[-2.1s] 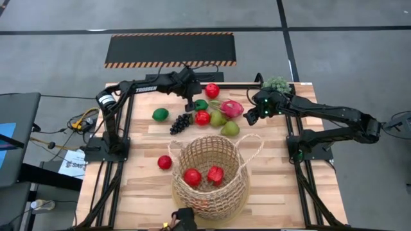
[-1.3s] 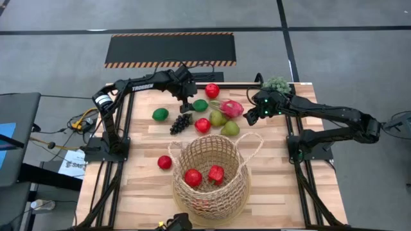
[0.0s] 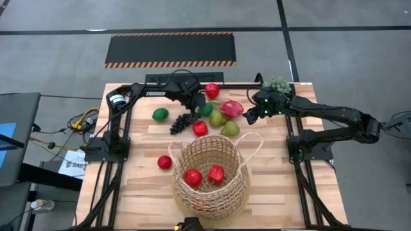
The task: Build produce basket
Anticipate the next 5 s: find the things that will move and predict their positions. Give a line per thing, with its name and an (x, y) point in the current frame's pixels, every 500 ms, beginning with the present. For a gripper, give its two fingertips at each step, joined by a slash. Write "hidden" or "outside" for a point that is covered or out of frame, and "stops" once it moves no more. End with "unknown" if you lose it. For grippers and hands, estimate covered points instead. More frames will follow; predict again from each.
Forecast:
pink dragon fruit: (230, 108) (230, 108) (230, 108) (230, 108) (229, 108) (229, 107) (229, 88) (226, 76) (223, 77) (220, 79) (221, 81)
red pomegranate: (200, 128) (205, 133) (210, 139) stops
robot's left gripper: (200, 107)/(200, 117) (200, 109)/(202, 115) (196, 105)/(199, 110) (194, 106)/(198, 113) (191, 106)/(196, 115) (191, 104)/(197, 113) (199, 92)/(206, 101) (215, 71)/(216, 81) (220, 73)/(220, 85) (221, 76)/(222, 85) (221, 78)/(220, 86)
robot's right gripper: (242, 115)/(248, 111) (242, 115)/(248, 111) (240, 103)/(247, 100) (229, 106)/(238, 97) (228, 115)/(235, 106) (232, 108)/(234, 106) (233, 90)/(235, 88) (238, 77)/(239, 75) (230, 84)/(230, 81) (226, 86)/(226, 83) (245, 84)/(243, 74)

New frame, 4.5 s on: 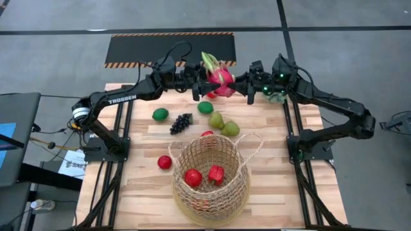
pink dragon fruit: (220, 79) (221, 81) (213, 128) (211, 164) (209, 165) (207, 166) (206, 169) (209, 166) (210, 164) (213, 173) (218, 185)
red apple: (193, 178) (193, 178) (193, 178) (193, 178) hidden hidden hidden hidden hidden (205, 171) (205, 170)
orange-red peach: (203, 204) (203, 204) (203, 204) (203, 204) (202, 199) (200, 194) stops
robot's left gripper: (221, 76)/(222, 85) (221, 78)/(220, 86) (213, 124)/(212, 133) (209, 157)/(211, 168) (204, 163)/(207, 174) (206, 157)/(208, 171) (206, 160)/(206, 175) (211, 156)/(211, 171) (214, 153)/(214, 168) (214, 154)/(215, 169) (206, 150)/(208, 164)
robot's right gripper: (226, 86)/(226, 83) (245, 84)/(243, 74) (271, 90)/(267, 78) (268, 99)/(265, 88) (256, 107)/(259, 99) (253, 108)/(256, 98) stops

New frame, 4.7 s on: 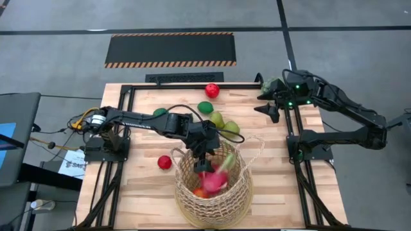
pink dragon fruit: (215, 180) (221, 189) (227, 199) stops
green pear: (230, 129) (230, 129) (230, 129) (229, 131) (227, 132) (228, 128) (227, 134) (224, 136) (221, 136) (221, 130) (223, 123)
robot's left gripper: (214, 155)/(214, 171) (194, 141)/(198, 155) (175, 100)/(180, 115) (167, 87)/(174, 102) (167, 92)/(175, 106) (168, 92)/(176, 106) (170, 90)/(179, 104) (173, 92)/(181, 106) stops
robot's right gripper: (254, 109)/(257, 99) (246, 110)/(250, 99) (239, 124)/(236, 112) (233, 135)/(229, 124) (233, 135)/(229, 125) (232, 127)/(231, 123) (234, 127)/(233, 123) (229, 141)/(226, 128) (223, 142)/(219, 128) (223, 146)/(219, 132) (224, 137)/(222, 127)

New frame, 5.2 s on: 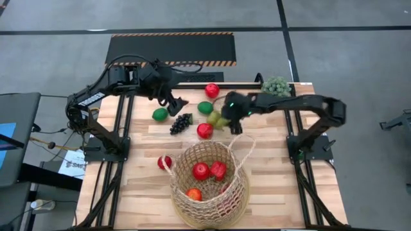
green pear: (224, 120) (242, 87) (259, 73) (264, 73) (262, 75) (259, 77) (254, 80) (249, 83) (245, 85) stops
robot's left gripper: (179, 88)/(188, 102) (211, 69)/(220, 86) (235, 70)/(242, 85) (241, 62)/(243, 80) (237, 59)/(245, 75) (243, 68)/(244, 88) (247, 66)/(249, 85) (247, 69)/(250, 86) (248, 73)/(249, 90) stops
robot's right gripper: (225, 125)/(225, 114) (241, 83)/(245, 72) (260, 75)/(262, 64) (270, 80)/(270, 67) (270, 81)/(269, 68) (267, 80)/(265, 66) (253, 87)/(250, 73) (252, 88)/(249, 74) (248, 90)/(245, 76) (247, 90)/(244, 76) (246, 93)/(243, 77)

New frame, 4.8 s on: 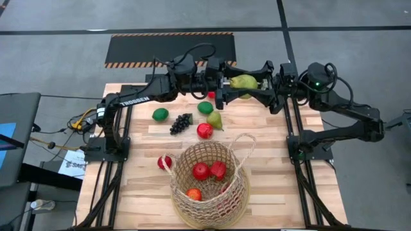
green pear: (244, 86) (245, 87) (244, 91) (250, 87) (251, 83) (247, 83) (247, 84) (246, 84) (213, 125) (200, 157) (205, 172)
robot's left gripper: (248, 73)/(250, 88) (248, 74)/(250, 88) (247, 68)/(247, 82) (247, 70)/(247, 84) (246, 66)/(247, 85) (246, 68)/(247, 88) (246, 72)/(247, 87) (245, 71)/(247, 85) (209, 115)/(211, 127) (199, 155)/(196, 168) (207, 170)/(202, 182)
robot's right gripper: (247, 90)/(244, 75) (246, 95)/(244, 79) (246, 100)/(244, 84) (254, 92)/(252, 76) (251, 91)/(248, 74) (253, 89)/(249, 71) (251, 90)/(246, 73) (265, 83)/(263, 65) (267, 97)/(267, 83) (262, 102)/(263, 89) (255, 109)/(257, 97)

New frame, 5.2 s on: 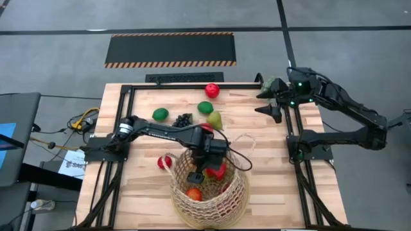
green pear: (205, 173) (207, 185) stops
green pear: (215, 120) (215, 120) (215, 120) (212, 119) (210, 118) (209, 117) (208, 116) (207, 116) (207, 115) (212, 104) (235, 78)
robot's left gripper: (204, 169)/(199, 183) (189, 160)/(186, 174) (178, 98)/(184, 114) (157, 78)/(167, 92) (162, 79)/(172, 94) (167, 82)/(177, 97) (168, 82)/(177, 98) (167, 83)/(177, 98) (167, 83)/(177, 98) (169, 81)/(179, 95) (189, 66)/(196, 83)
robot's right gripper: (254, 110)/(256, 97) (249, 106)/(254, 95) (233, 107)/(238, 99) (221, 120)/(226, 111) (216, 124)/(221, 115) (215, 122)/(219, 113) (206, 116)/(210, 106) (203, 118)/(208, 107) (205, 118)/(210, 110) (207, 108)/(211, 101) (234, 72)/(237, 63)

